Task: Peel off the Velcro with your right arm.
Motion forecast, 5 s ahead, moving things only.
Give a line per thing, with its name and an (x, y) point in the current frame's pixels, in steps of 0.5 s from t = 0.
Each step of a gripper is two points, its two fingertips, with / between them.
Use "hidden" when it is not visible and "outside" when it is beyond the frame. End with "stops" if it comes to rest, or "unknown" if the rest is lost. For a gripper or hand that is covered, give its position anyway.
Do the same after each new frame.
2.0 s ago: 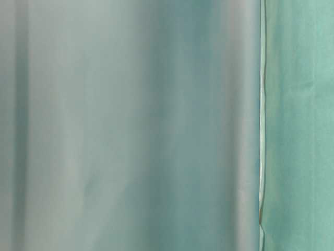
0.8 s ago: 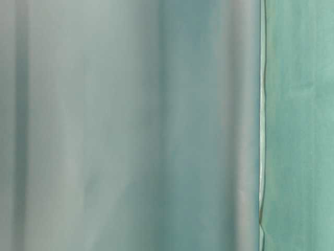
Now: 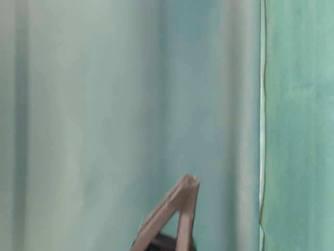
black Velcro strap bundle: hidden hidden hidden hidden hidden hidden hidden (266, 101) (246, 109) (208, 126) (204, 130)
left gripper: (196, 178)/(190, 176) (218, 148)/(212, 144) (298, 153)/(287, 148) (328, 135)/(326, 130) (333, 128)/(333, 124) (333, 125)/(333, 120) (327, 118)/(326, 117) (288, 103)/(285, 101) (249, 101)/(248, 100) (202, 112)/(211, 117) (197, 115)/(207, 120)

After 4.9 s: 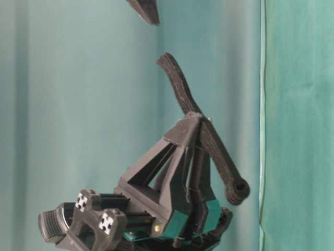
right gripper: (156, 24)/(193, 0) (161, 36)/(193, 12) (163, 39)/(183, 25) (165, 53)/(185, 40) (167, 57)/(188, 45) (169, 62)/(190, 49) (169, 63)/(190, 49) (166, 58)/(187, 46) (171, 59)/(192, 48) (172, 60)/(192, 48) (171, 62)/(192, 50)

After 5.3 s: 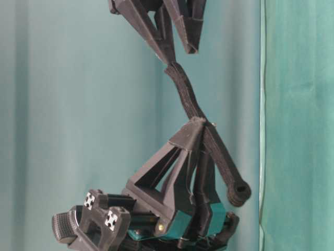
black Velcro strap bundle: (208, 134) (210, 135) (211, 135) (212, 136) (213, 136) (214, 138) (209, 138) (208, 137) (205, 138) (202, 139) (199, 140)
left gripper: (201, 119)/(212, 124) (202, 120)/(212, 124) (203, 120)/(213, 125) (204, 121)/(214, 125) (205, 121)/(214, 125) (210, 126)/(218, 131) (206, 130)/(214, 134) (203, 129)/(211, 133) (198, 128)/(207, 132) (193, 127)/(202, 131) (189, 126)/(197, 130)
right gripper: (172, 65)/(193, 52) (175, 72)/(200, 57) (181, 72)/(198, 61) (185, 71)/(196, 64) (188, 70)/(193, 66) (191, 67)/(197, 63) (196, 61)/(203, 59) (204, 63)/(211, 60) (200, 78)/(206, 76) (195, 93)/(201, 92) (190, 108)/(196, 108)

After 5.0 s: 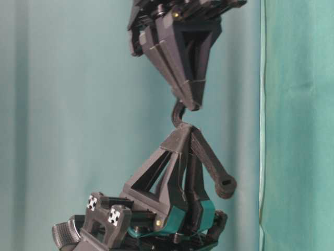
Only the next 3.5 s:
right gripper: (190, 109)/(196, 109) (193, 117)/(199, 116) (196, 125)/(203, 124) (202, 134)/(209, 133) (221, 149)/(228, 148) (237, 159)/(244, 156) (252, 155)/(260, 152) (258, 141)/(266, 138)

